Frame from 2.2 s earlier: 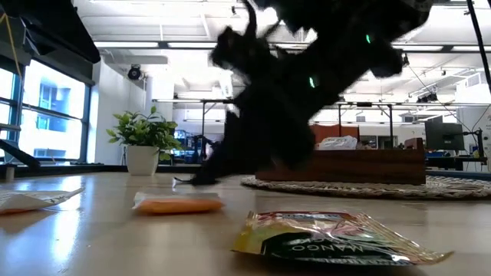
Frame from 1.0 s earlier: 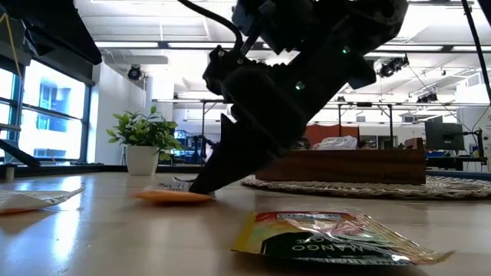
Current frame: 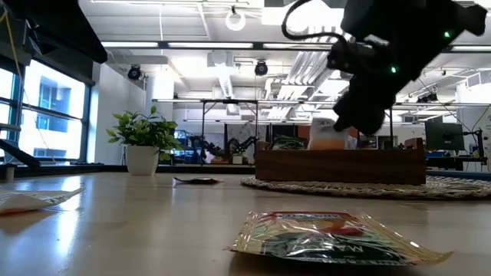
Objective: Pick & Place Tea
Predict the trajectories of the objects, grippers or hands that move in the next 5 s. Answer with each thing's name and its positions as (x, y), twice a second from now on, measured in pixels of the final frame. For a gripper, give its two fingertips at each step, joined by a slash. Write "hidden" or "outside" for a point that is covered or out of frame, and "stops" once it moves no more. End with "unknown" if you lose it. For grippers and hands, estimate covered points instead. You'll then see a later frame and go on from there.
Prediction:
white and orange Tazo tea packet: (328, 139) (331, 148) (333, 152) (333, 153) (333, 153) (333, 153) (333, 153) (333, 153) (333, 153) (333, 153) hidden
white and orange Tazo tea packet: (28, 201) (28, 201) (28, 201) (28, 201) (28, 201) (28, 201) (29, 201) (118, 173) (230, 138) (321, 113) (327, 129)
robot's left gripper: (107, 57)/(107, 54) (107, 57)/(108, 54) (104, 59)/(104, 55) (64, 98)/(62, 96) (34, 129)/(33, 128) (17, 126)/(16, 125) (22, 125)/(21, 124) (22, 126)/(21, 126) (22, 126)/(22, 127) (32, 123)/(33, 124) (32, 123)/(33, 124)
robot's right gripper: (335, 127)/(335, 127) (332, 132)/(333, 129) (292, 98)/(298, 94) (188, 61)/(198, 72) (63, 138)/(92, 151) (65, 163)/(96, 173) (47, 198)/(82, 205) (79, 190)/(81, 191) (247, 118)/(247, 118) (306, 86)/(306, 86) (320, 114)/(320, 114)

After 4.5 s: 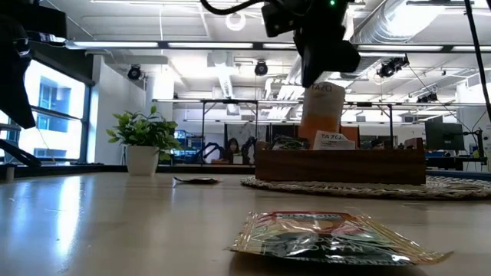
white and orange Tazo tea packet: (321, 113) (327, 129) (331, 146) (331, 150) stops
white and orange Tazo tea packet: hidden hidden hidden hidden (5, 189) (43, 194) (52, 195) (56, 195) (62, 190) (64, 183) (64, 182)
robot's left gripper: (32, 123)/(33, 124) (32, 123)/(33, 124) (31, 124)/(32, 124) outside outside (83, 150)/(78, 148) (28, 136)/(18, 132) (9, 210)/outside (14, 214)/(4, 214) stops
robot's right gripper: (306, 86)/(306, 86) (320, 114)/(320, 114) (314, 121)/(313, 118) (297, 115)/(296, 108) (229, 100)/(231, 98) (170, 83)/(174, 86) (151, 108)/(157, 114) (108, 169)/(118, 171) (113, 173)/(123, 178) (108, 166)/(118, 173) (104, 159)/(115, 168)

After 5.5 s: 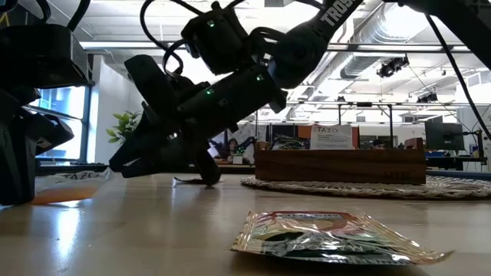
white and orange Tazo tea packet: (64, 188) (77, 186) (91, 183) (100, 182) (242, 107) (330, 132) (326, 140) (323, 146) (324, 149) (324, 149) hidden
yellow mango tea packet: (328, 238) (328, 238) (328, 238) (328, 238) (328, 238) (328, 238) (328, 238) (328, 238) (328, 238) (324, 236) (294, 223)
robot's left gripper: (11, 216)/(2, 216) (21, 215)/(12, 215) (59, 210)/(54, 209) (61, 209)/(56, 209) (70, 206)/(66, 206) (76, 203)/(71, 203) (78, 202)/(74, 202) (78, 202)/(74, 202) (97, 162)/(96, 161) (104, 158)/(103, 157) (103, 158)/(102, 157)
robot's right gripper: (111, 163)/(121, 173) (103, 164)/(115, 175) (103, 170)/(114, 179) (113, 172)/(114, 173) (232, 99)/(232, 99) (323, 117)/(323, 117) (319, 136)/(319, 136) (305, 124)/(311, 120) (270, 48)/(275, 56) (262, 102)/(252, 116) (271, 211)/(258, 198)

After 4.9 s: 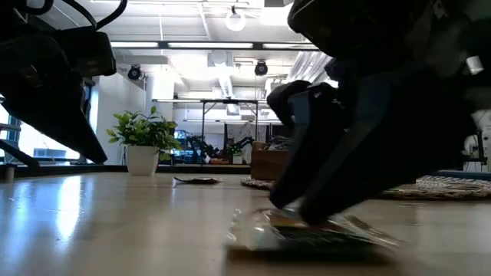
yellow mango tea packet: (308, 232) (236, 189) (234, 190) (232, 190) (228, 191) (222, 193) (217, 196) (216, 198) (206, 199) (206, 199) (217, 195)
robot's left gripper: (103, 158)/(102, 157) (108, 157)/(108, 156) (112, 159)/(111, 158) (111, 160)/(111, 159) (128, 143)/(129, 140) (139, 149)/(140, 146) (166, 177)/(168, 173) (196, 194)/(198, 192) (199, 167)/(200, 164) (179, 160)/(178, 156) (184, 204)/(184, 201)
robot's right gripper: (301, 219)/(274, 207) (225, 157)/(237, 158) (237, 183)/(240, 176) (231, 186)/(236, 184) (227, 172)/(234, 169) (236, 198)/(240, 194) (234, 190)/(241, 188) (229, 191)/(235, 193) (215, 165)/(225, 169) (221, 186)/(231, 190) (223, 191)/(233, 197)

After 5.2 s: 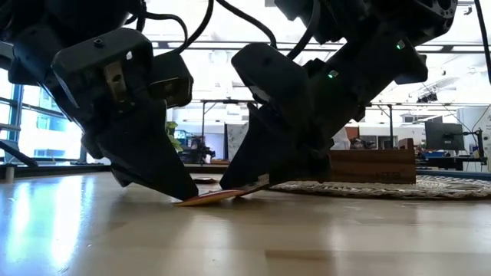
yellow mango tea packet: (221, 193) (223, 193) (224, 192) (224, 192) (224, 192) (231, 188) (264, 165) (302, 145) (357, 132) (377, 150) (379, 156)
robot's left gripper: (187, 206)/(187, 203) (189, 206)/(190, 204) (191, 205)/(192, 203) (192, 204)/(193, 202) (194, 202)/(196, 200) (197, 199)/(199, 197) (208, 190)/(210, 188) (195, 151)/(197, 148) (194, 151)/(196, 149) (192, 153)/(193, 151) (162, 128)/(163, 127)
robot's right gripper: (224, 192)/(233, 198) (245, 189)/(246, 189) (340, 89)/(340, 89) (291, 147)/(293, 151) (258, 182)/(269, 193) (257, 181)/(269, 192) (260, 183)/(261, 184) (312, 99)/(312, 99) (371, 107)/(371, 107) (368, 114)/(370, 112) (272, 55)/(276, 59)

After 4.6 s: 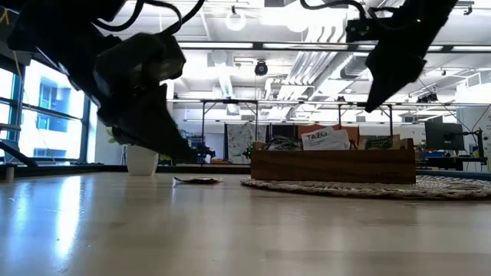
yellow foil tea packet: (197, 181) (197, 181) (197, 181) (197, 181) (197, 181) (199, 177) (205, 158) (282, 110) (383, 101) (382, 110) (384, 130)
robot's left gripper: (189, 156)/(191, 154) (157, 122)/(158, 121) (149, 114)/(150, 113) stops
robot's right gripper: (367, 113)/(369, 110) (251, 54)/(255, 60) (201, 142)/(204, 137) (204, 167)/(206, 163) (203, 183)/(206, 178) (209, 181)/(209, 181) (195, 150)/(195, 150) (286, 88)/(286, 88) (380, 74)/(380, 74) (383, 85)/(383, 85) (377, 102)/(379, 102)

